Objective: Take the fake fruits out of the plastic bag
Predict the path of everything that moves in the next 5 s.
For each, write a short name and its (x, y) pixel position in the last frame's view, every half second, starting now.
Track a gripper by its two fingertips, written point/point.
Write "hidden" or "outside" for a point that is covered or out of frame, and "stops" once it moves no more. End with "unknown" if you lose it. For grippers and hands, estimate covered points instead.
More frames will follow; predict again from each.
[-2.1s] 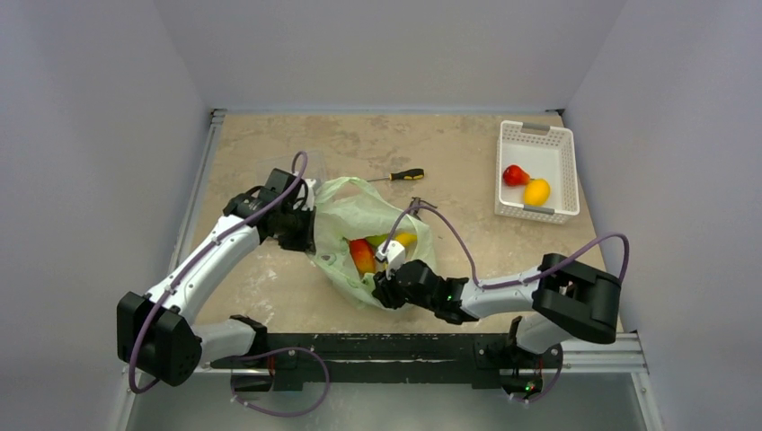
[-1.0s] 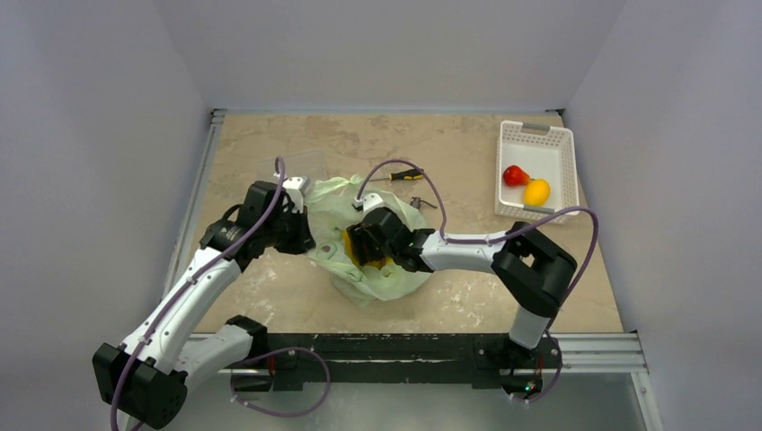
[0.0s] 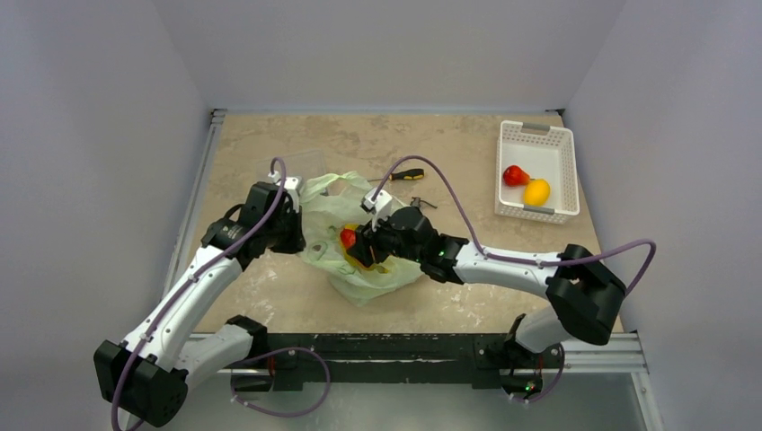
red-orange mango: (354, 246) (360, 226) (412, 195) (477, 189) hidden (510, 187) stops
robot's right gripper: (349, 249)/(360, 238) (339, 230)/(350, 216) (426, 176)/(444, 177) (497, 165)/(514, 173) (512, 165)/(528, 171) (508, 170)/(524, 175) (507, 170)/(535, 179) (460, 164)/(489, 166) (407, 224)/(429, 212) (364, 252)/(384, 240) (361, 227)/(386, 223)

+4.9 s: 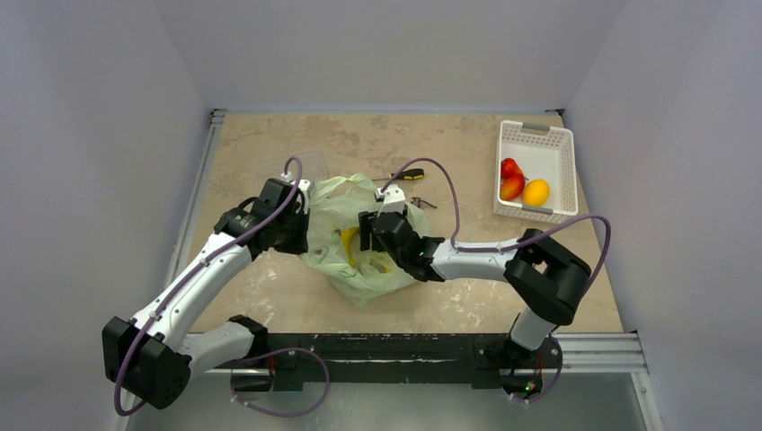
green pear: hidden hidden hidden hidden (368, 218) (389, 195) (420, 170) hidden hidden (515, 148) (520, 151)
robot's right gripper: (361, 230)/(384, 225) (361, 223)/(390, 219) (363, 224)/(387, 219) (352, 237)/(375, 229) (347, 236)/(367, 224) (377, 197)/(398, 192) (449, 151)/(473, 160) (510, 128)/(530, 143) (523, 130)/(540, 145) (505, 135)/(524, 151) (514, 129)/(539, 146)

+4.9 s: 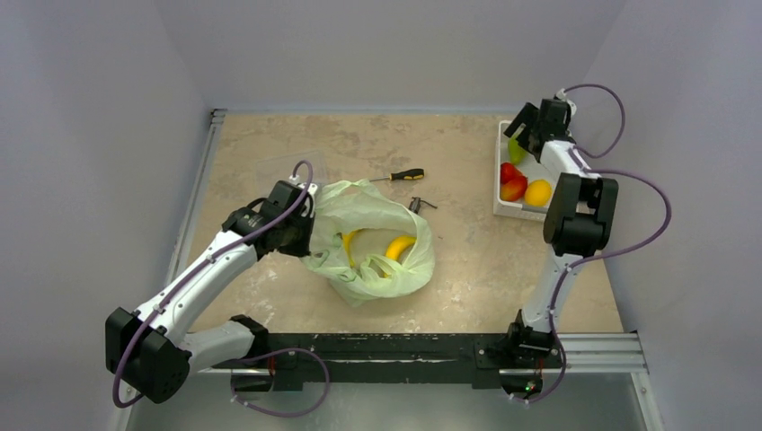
green pear: (518, 150) (531, 155) stops
robot's right gripper: (510, 132)/(534, 149) (461, 156)/(484, 164) (409, 233)/(419, 229) (367, 251)/(374, 247) (381, 273)/(385, 271) (388, 271)/(395, 268) (389, 250)/(402, 248) (386, 240)/(412, 239) (388, 235)/(403, 234) (383, 234)/(395, 232) (363, 243)/(373, 236)

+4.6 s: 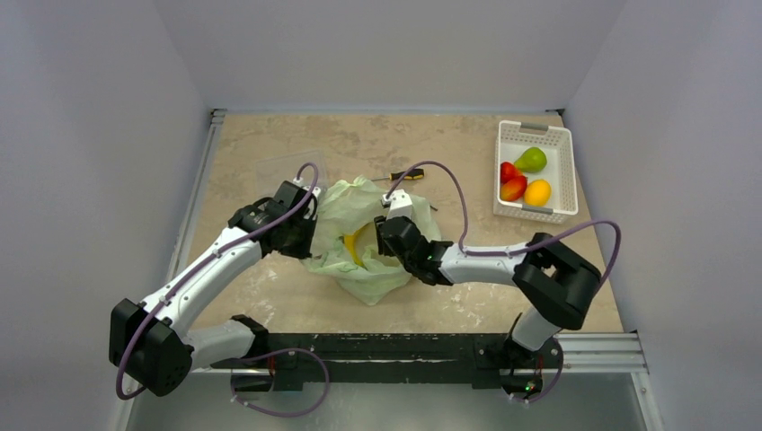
yellow banana: hidden (362, 235) (361, 224) (362, 210) (363, 232) (393, 206) (475, 148) (541, 146) (560, 155) hidden (557, 180)
robot's right gripper: (380, 234)/(392, 230) (360, 246)/(369, 238) (338, 230)/(346, 221) (353, 220)/(362, 211) (352, 246)/(356, 235) (346, 243)/(348, 230) (461, 144)/(474, 147) (533, 156)/(545, 157) (557, 163)/(572, 160) (536, 160)/(563, 157) (460, 163)/(487, 164)

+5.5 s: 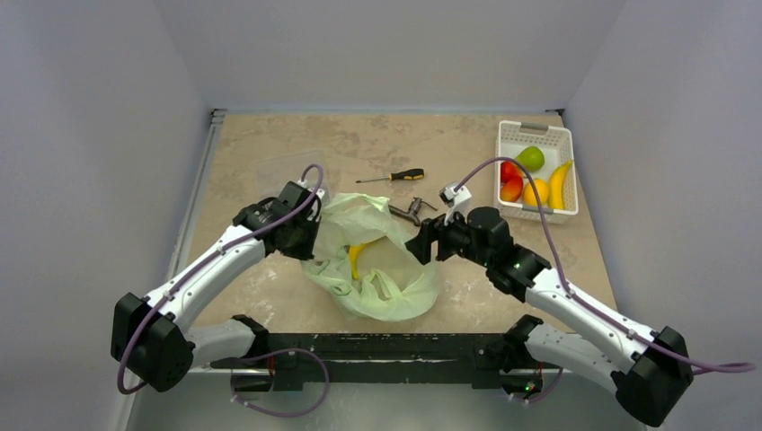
light green plastic bag: (370, 257) (365, 259) (363, 262) (363, 260) (363, 256) (363, 256) (363, 256) (364, 252) (365, 245) stops
robot's right gripper: (405, 244)/(425, 233) (373, 261)/(391, 241) (361, 269)/(374, 254) (395, 251)/(427, 236) (381, 286)/(390, 275) (368, 298)/(375, 290) (365, 272)/(377, 263) (353, 252)/(368, 248) (341, 233)/(367, 236) (333, 228)/(357, 229) (364, 239)/(375, 238)

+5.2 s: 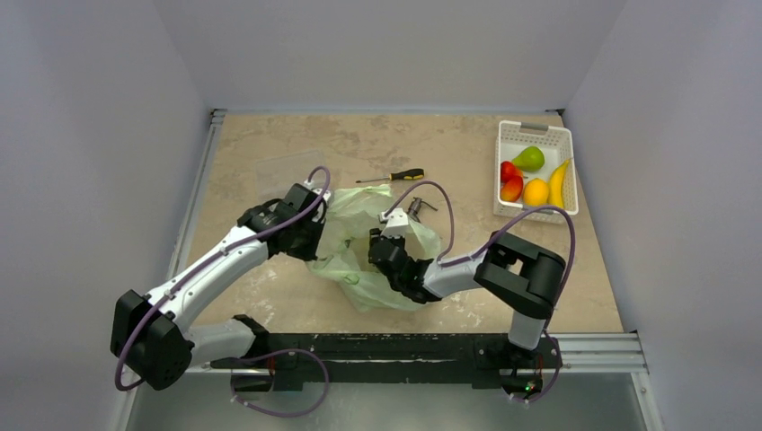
light green plastic bag: (370, 248) (373, 246) (374, 247) (374, 248) (374, 250) (373, 250) (374, 243) (372, 238) (365, 236) (361, 235) (358, 236)
yellow banana: hidden hidden hidden hidden hidden hidden hidden hidden (349, 237) (351, 244) (362, 251)
robot's right gripper: (372, 240)/(383, 239) (369, 234)/(380, 232) (358, 243)/(367, 240) (363, 251)/(383, 245) (359, 253)/(374, 247) (357, 249)/(373, 244) (357, 240)/(368, 237) (351, 219)/(359, 220) (333, 223)/(337, 225) (345, 252)/(351, 249) (382, 252)/(387, 242)

